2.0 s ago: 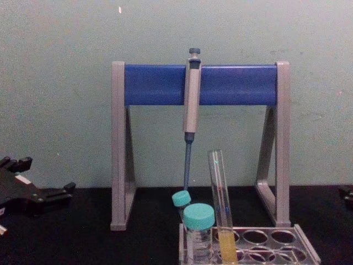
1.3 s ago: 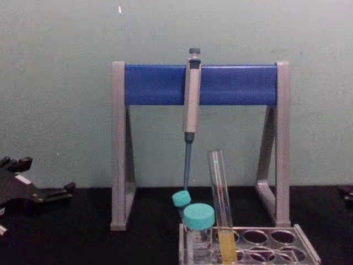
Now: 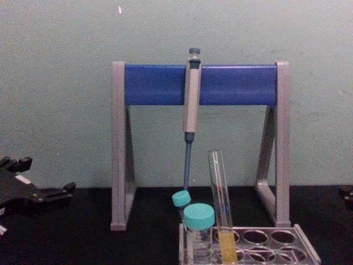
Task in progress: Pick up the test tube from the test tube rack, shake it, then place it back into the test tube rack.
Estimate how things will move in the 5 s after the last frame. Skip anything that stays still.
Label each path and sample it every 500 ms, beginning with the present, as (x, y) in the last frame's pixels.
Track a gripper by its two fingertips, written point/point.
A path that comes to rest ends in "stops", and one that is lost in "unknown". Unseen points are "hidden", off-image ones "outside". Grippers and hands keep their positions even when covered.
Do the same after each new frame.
glass test tube with yellow liquid: (222, 213) (222, 213) (222, 213) (222, 213) (222, 213) (222, 213) (222, 213) (222, 213) (222, 213) (223, 213) (225, 204)
robot's right gripper: (342, 189)/outside (340, 185)/outside (305, 175)/(340, 159) (251, 172)/(281, 168) (212, 195)/(242, 184) (200, 199)/(230, 185) (199, 203)/(229, 187) (200, 201)/(228, 187) (208, 197)/(221, 190) (212, 195)/(219, 192) (212, 190)/(219, 186)

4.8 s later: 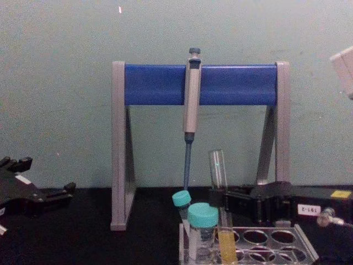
glass test tube with yellow liquid: (223, 213) (229, 191) (237, 160) (247, 123) (260, 116) (255, 135) (239, 118) (254, 116) (239, 125) (234, 125) (252, 118)
robot's right gripper: (213, 196)/(219, 192) (214, 178)/(221, 173) (227, 132)/(234, 127) (243, 93)/(251, 90) (244, 87)/(252, 84) (256, 107)/(263, 104) (225, 87)/(233, 85) (245, 89)/(253, 87) (248, 106)/(255, 103) (222, 93)/(230, 91) (239, 89)/(246, 87)

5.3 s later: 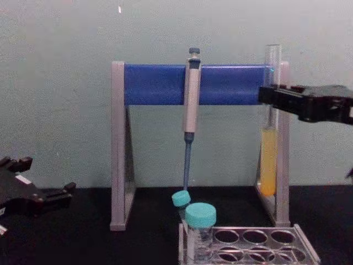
glass test tube with yellow liquid: (270, 120) (254, 117) (238, 114) (252, 116) (252, 117) (249, 141) (247, 163) (241, 173) (239, 176) (238, 190) (235, 201)
robot's right gripper: (262, 92)/(269, 90) (222, 101)/(230, 99) (230, 87)/(237, 85) (244, 89)/(252, 87) (244, 88)/(252, 86) (242, 110)/(249, 107) (241, 131)/(248, 128) (235, 142)/(242, 137) (234, 147)/(240, 142) (232, 161)/(238, 155) (227, 180)/(234, 174)

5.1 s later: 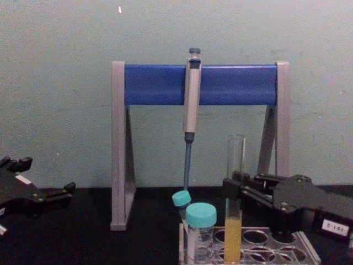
glass test tube with yellow liquid: (234, 204) (234, 208) (234, 213) (232, 214) (223, 213) stops
robot's right gripper: (227, 184)/(233, 178) (226, 193)/(233, 187) (226, 199)/(233, 193) (226, 201)/(233, 195) (222, 204)/(234, 194) (215, 210)/(240, 187) (213, 211)/(242, 185) (276, 146)/(315, 126) (327, 203)/outside (327, 233)/outside (328, 232)/outside

